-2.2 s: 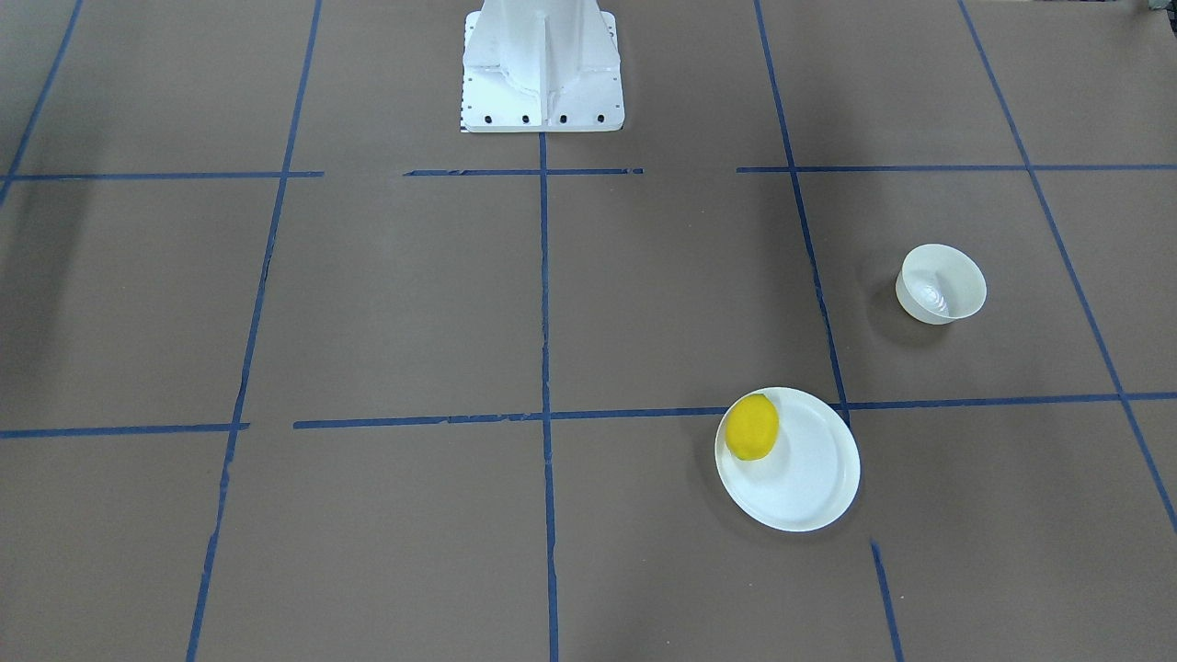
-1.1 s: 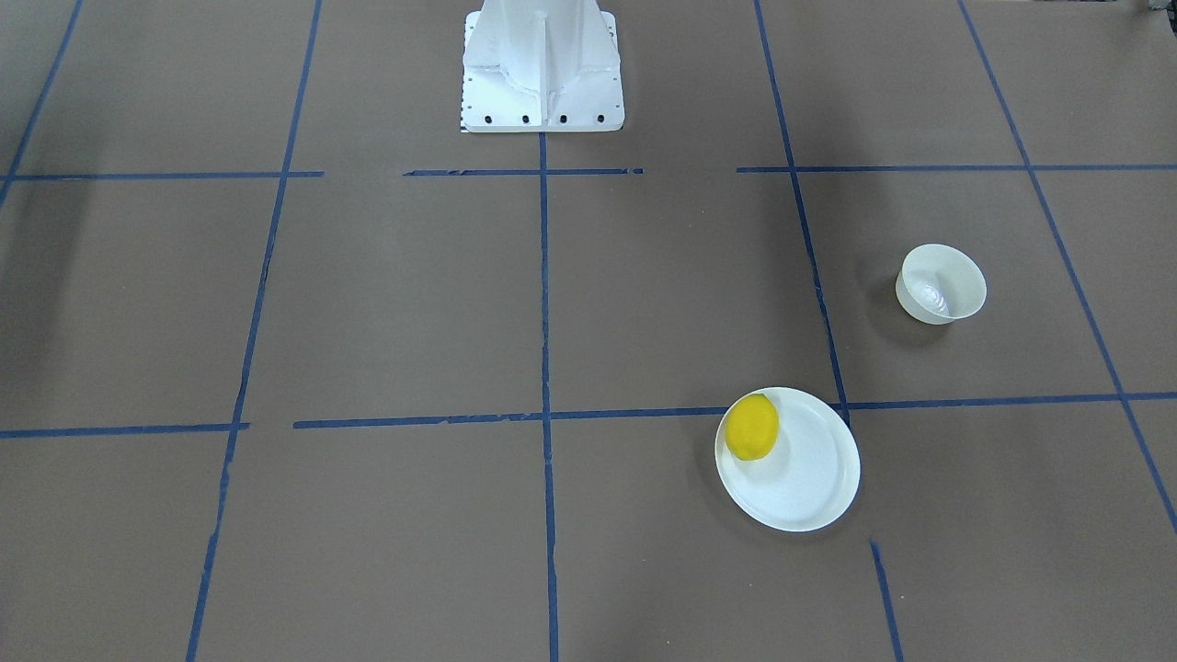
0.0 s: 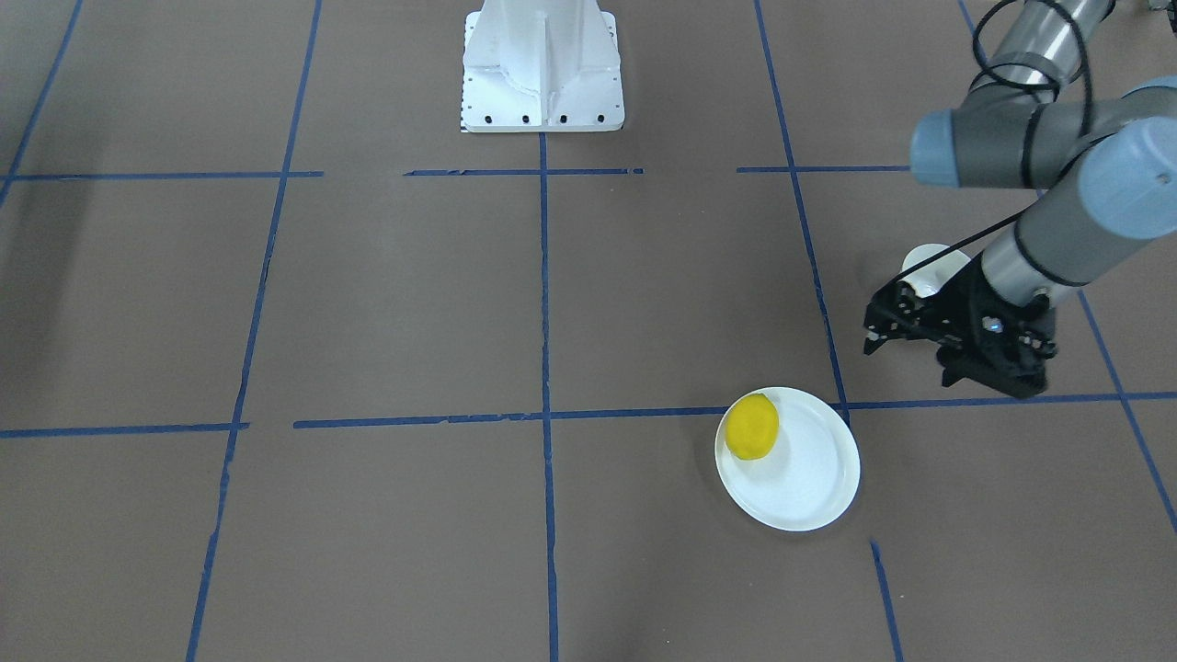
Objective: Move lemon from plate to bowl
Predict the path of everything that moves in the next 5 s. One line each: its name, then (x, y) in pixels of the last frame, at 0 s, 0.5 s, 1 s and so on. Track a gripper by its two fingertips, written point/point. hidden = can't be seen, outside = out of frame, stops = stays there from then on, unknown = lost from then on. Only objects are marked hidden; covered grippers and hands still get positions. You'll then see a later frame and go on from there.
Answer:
yellow lemon: (752, 427) (752, 427) (752, 429) (752, 431) (752, 434) (784, 443) (844, 414) (925, 355) (961, 323) (972, 306) (983, 290)
robot's left gripper: (945, 380)/(874, 350) (837, 424)/(767, 403) (795, 441)/(727, 425) (792, 445)/(726, 430) (782, 440)/(721, 426) (796, 446)/(747, 436) (856, 437)/(804, 435) (944, 362)/(894, 369) (991, 298)/(945, 301) (1005, 289)/(962, 294) (984, 286)/(942, 290)

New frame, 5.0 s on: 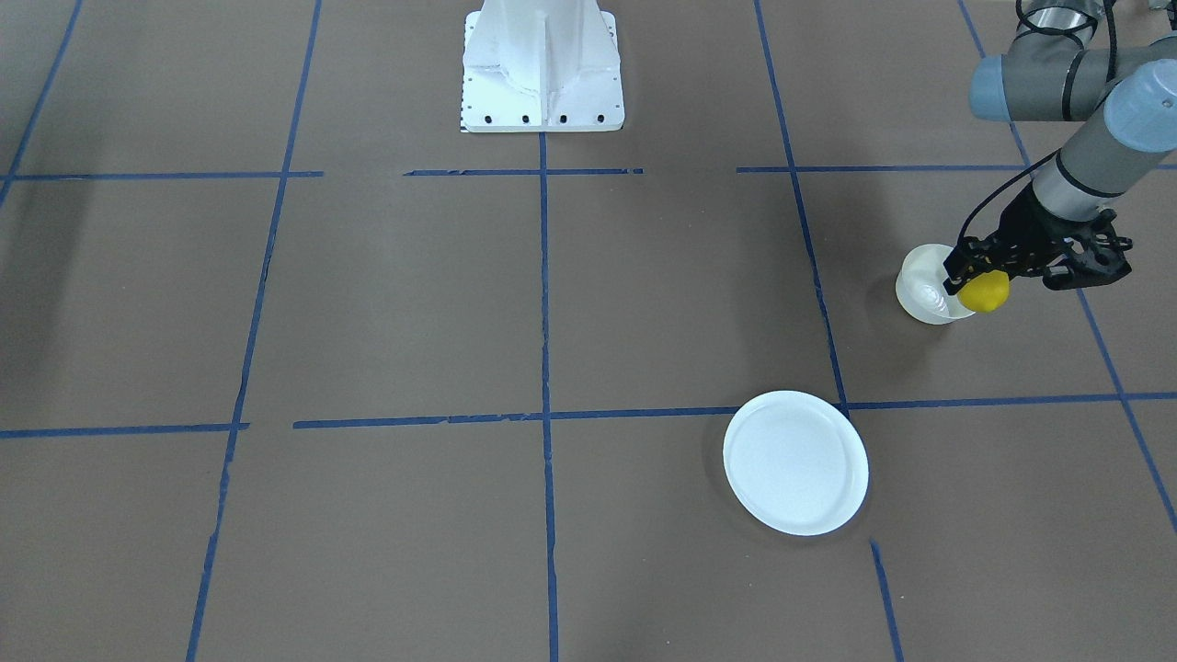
yellow lemon: (984, 289) (967, 287) (955, 285) (943, 283) stops
robot's left gripper: (982, 285)/(940, 290) (979, 282)/(929, 286) (980, 274)/(923, 277) (1074, 266)/(1009, 259) outside outside stops

